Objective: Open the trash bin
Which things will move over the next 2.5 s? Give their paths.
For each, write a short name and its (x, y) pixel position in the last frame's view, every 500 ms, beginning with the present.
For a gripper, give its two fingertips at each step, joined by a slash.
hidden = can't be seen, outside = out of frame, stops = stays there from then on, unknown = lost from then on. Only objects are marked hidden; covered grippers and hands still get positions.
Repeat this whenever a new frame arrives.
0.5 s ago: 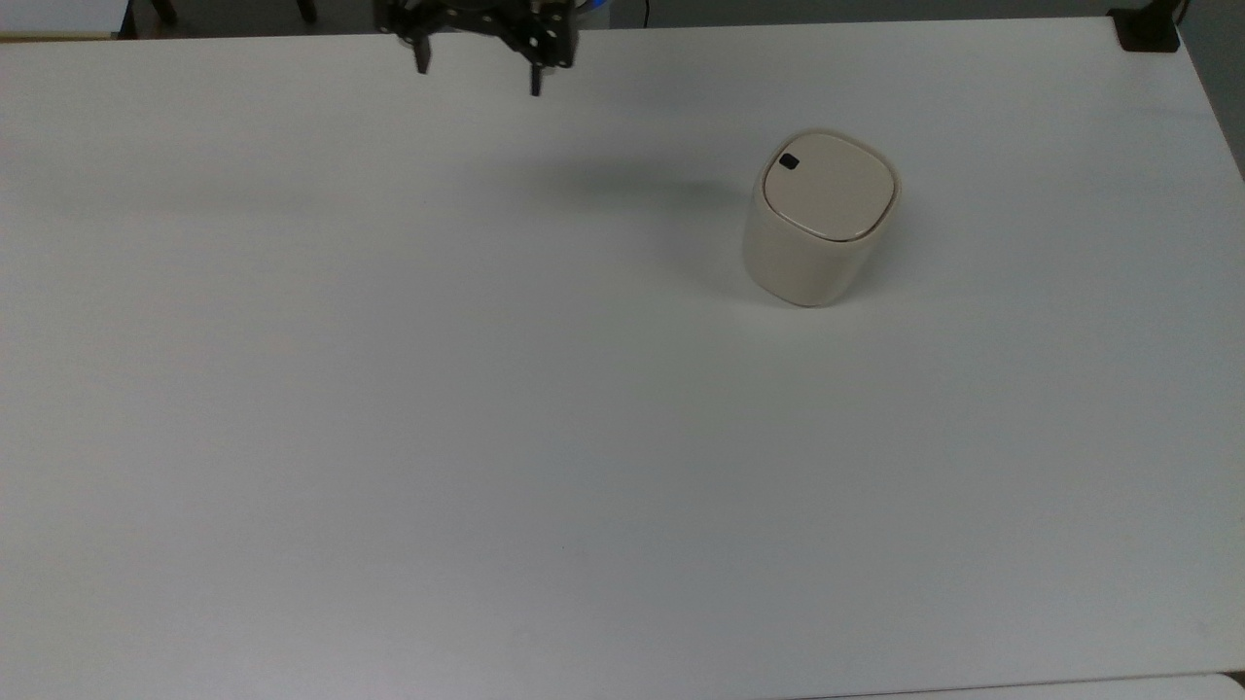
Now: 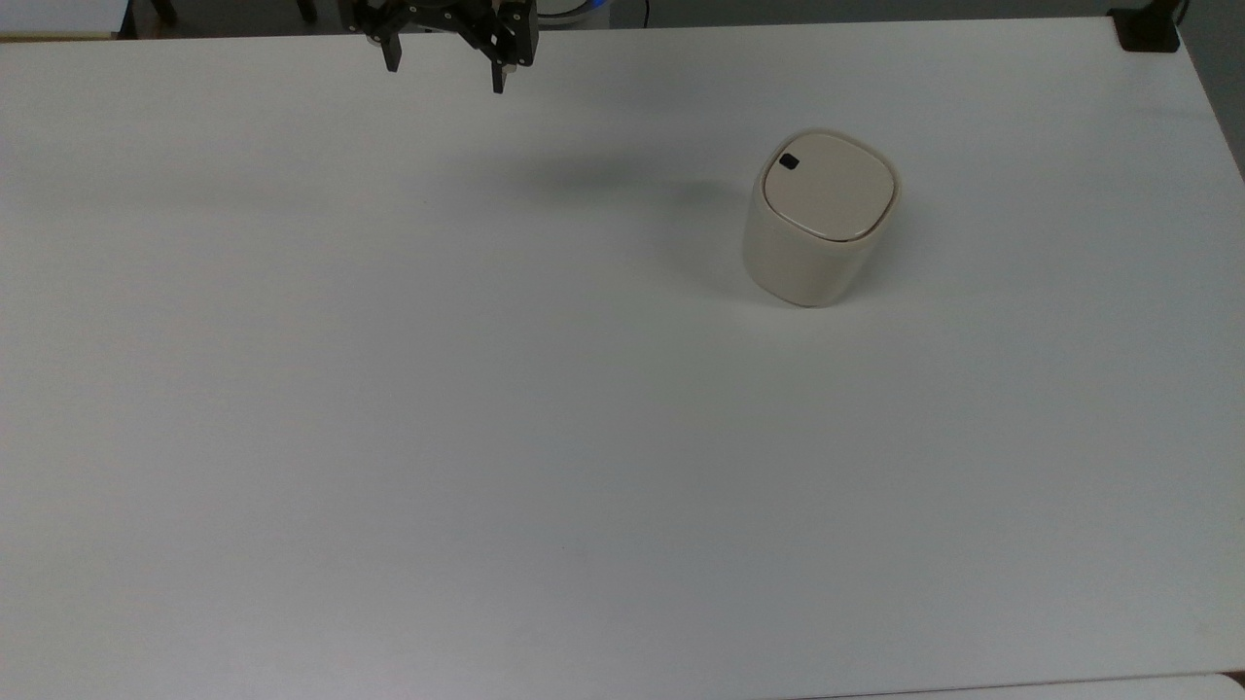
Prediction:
black robot gripper: (393, 70)/(498, 91) (456, 97)/(496, 97) (672, 136)/(683, 134) (793, 167)/(801, 168) (823, 184)/(831, 182) (825, 189)/(833, 187)

